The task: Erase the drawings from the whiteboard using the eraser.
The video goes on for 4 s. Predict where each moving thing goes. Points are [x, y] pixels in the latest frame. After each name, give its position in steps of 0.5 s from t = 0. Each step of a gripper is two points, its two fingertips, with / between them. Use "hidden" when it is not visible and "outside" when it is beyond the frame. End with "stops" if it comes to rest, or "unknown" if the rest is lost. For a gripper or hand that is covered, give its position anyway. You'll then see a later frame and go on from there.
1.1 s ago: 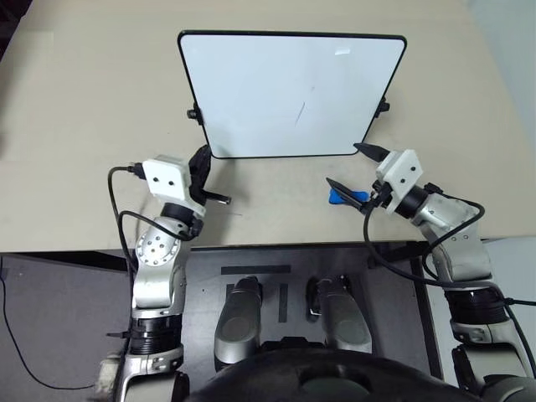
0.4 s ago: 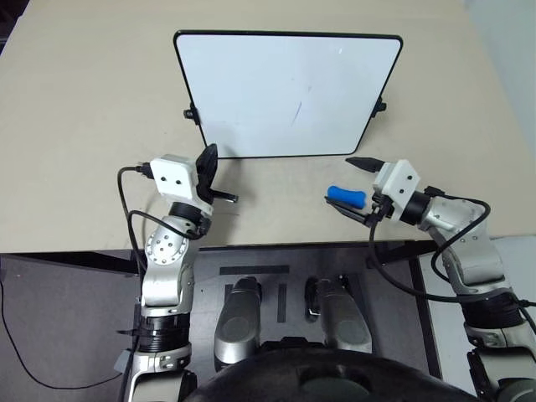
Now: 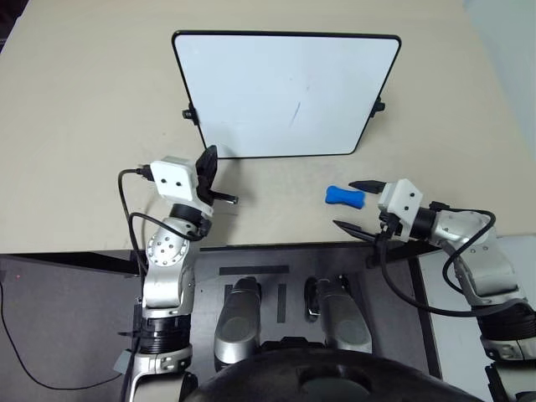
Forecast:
blue eraser: [346, 197] [346, 191] [343, 192] [324, 167] [299, 136] [293, 115] [301, 98] [297, 140] [329, 166]
left gripper: [214, 145]/[216, 150] [219, 143]/[221, 148] [219, 140]/[221, 145] [218, 138]/[220, 143] [217, 136]/[219, 141] stops
right gripper: [348, 184]/[332, 220] [344, 184]/[329, 219] [344, 188]/[337, 195] [323, 164]/[318, 172] [296, 135]/[294, 143] [290, 114]/[288, 123] [297, 98]/[295, 108] [294, 139]/[292, 147] [328, 164]/[323, 172]

